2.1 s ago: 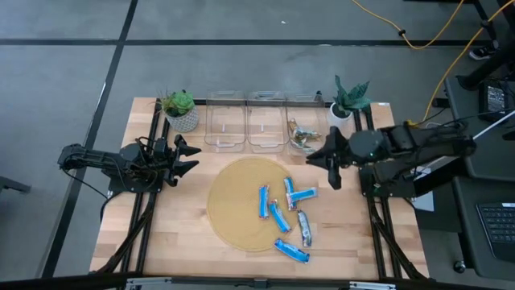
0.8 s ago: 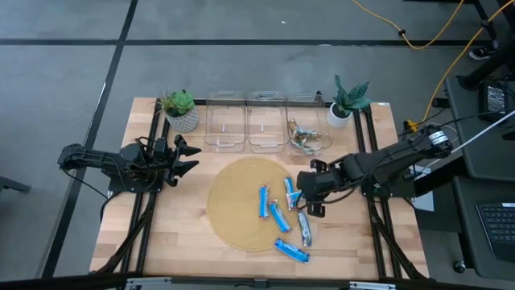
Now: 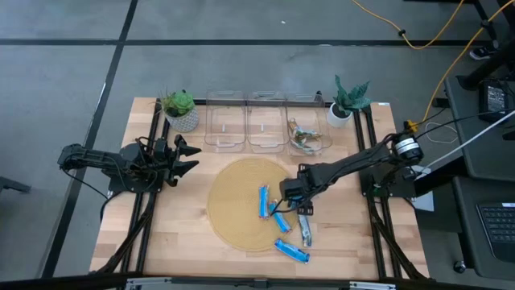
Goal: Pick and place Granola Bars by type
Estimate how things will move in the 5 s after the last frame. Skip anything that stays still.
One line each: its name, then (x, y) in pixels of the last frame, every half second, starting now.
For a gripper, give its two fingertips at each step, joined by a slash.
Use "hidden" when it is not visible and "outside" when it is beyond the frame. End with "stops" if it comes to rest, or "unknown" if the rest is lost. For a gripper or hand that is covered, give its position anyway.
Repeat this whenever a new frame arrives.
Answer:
blue granola bar: hidden hidden hidden hidden (300, 174) (299, 162) (299, 122) (294, 90) (279, 89) (270, 106) (272, 115)
robot's right gripper: (300, 202)/(301, 185) (303, 201)/(304, 188) (303, 195)/(304, 193) (301, 191)/(301, 188) (296, 176)/(297, 174) (292, 165)/(293, 163) (286, 129)/(287, 127) (286, 83)/(287, 81) (270, 88)/(271, 86) (265, 108)/(266, 107) (268, 118)/(269, 117)

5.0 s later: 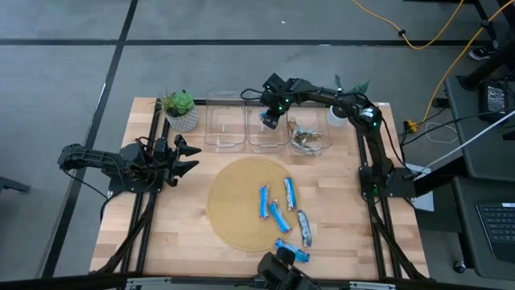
blue granola bar: (272, 115) (266, 126) (266, 126) hidden (266, 126) stops
robot's right gripper: (268, 118)/(269, 117) (267, 121)/(269, 117) (262, 123)/(263, 118) (268, 147)/(270, 141) (277, 169)/(280, 164) (282, 177)/(287, 173) (283, 188)/(292, 181) (283, 193)/(296, 185) (286, 193)/(296, 187) (289, 190)/(292, 188) (288, 191)/(290, 189)

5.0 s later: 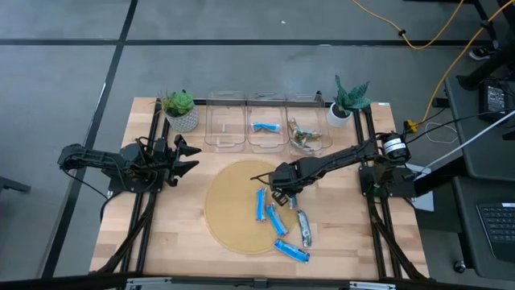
blue and silver granola bar: (292, 193) (295, 190) (296, 178) hidden (300, 109) (299, 97) (293, 80) (281, 82) (271, 97) (268, 108) (268, 114)
robot's right gripper: (288, 191)/(290, 189) (291, 187)/(293, 186) (291, 172)/(293, 170) (290, 163)/(292, 161) (290, 127)/(291, 124) (297, 96)/(298, 93) (289, 75)/(290, 73) (275, 83)/(276, 81) (266, 100)/(267, 98) (264, 112)/(264, 110) (264, 115)/(265, 113)

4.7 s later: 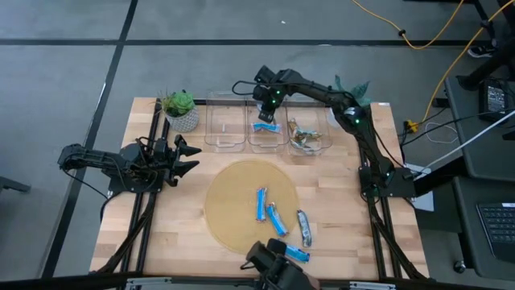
robot's right gripper: (264, 114)/(265, 112) (265, 117)/(266, 115) (265, 117)/(265, 115) (263, 117)/(265, 112) (260, 110)/(263, 104) (264, 126)/(266, 120) (262, 135)/(264, 128) (262, 124)/(263, 117) (249, 118)/(250, 111) (244, 119)/(246, 112) (242, 122)/(243, 115)

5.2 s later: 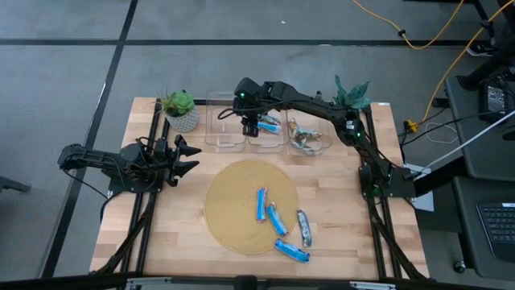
robot's right gripper: (242, 122)/(243, 115) (243, 121)/(244, 114) (243, 129)/(244, 122) (240, 131)/(240, 124) (246, 143)/(245, 137) (248, 156)/(248, 149) (247, 172)/(249, 165) (253, 186)/(257, 180) (245, 197)/(256, 186) (252, 203)/(265, 191) (254, 212)/(266, 201)

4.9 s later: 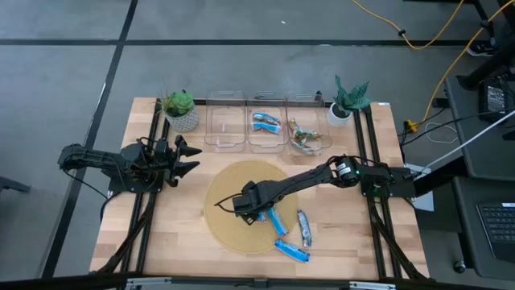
blue granola bar: (261, 205) (260, 205) (261, 203) (270, 193) (275, 167) (280, 142) (283, 113) (276, 103) (266, 114) (264, 124) (266, 131)
robot's right gripper: (256, 210)/(268, 199) (255, 210)/(264, 202) (258, 207)/(262, 202) (267, 195)/(270, 192) (272, 176)/(274, 174) (279, 148)/(281, 146) (281, 117)/(282, 115) (276, 106)/(276, 103) (265, 120)/(265, 118) (262, 130)/(263, 128) (265, 135)/(266, 133)

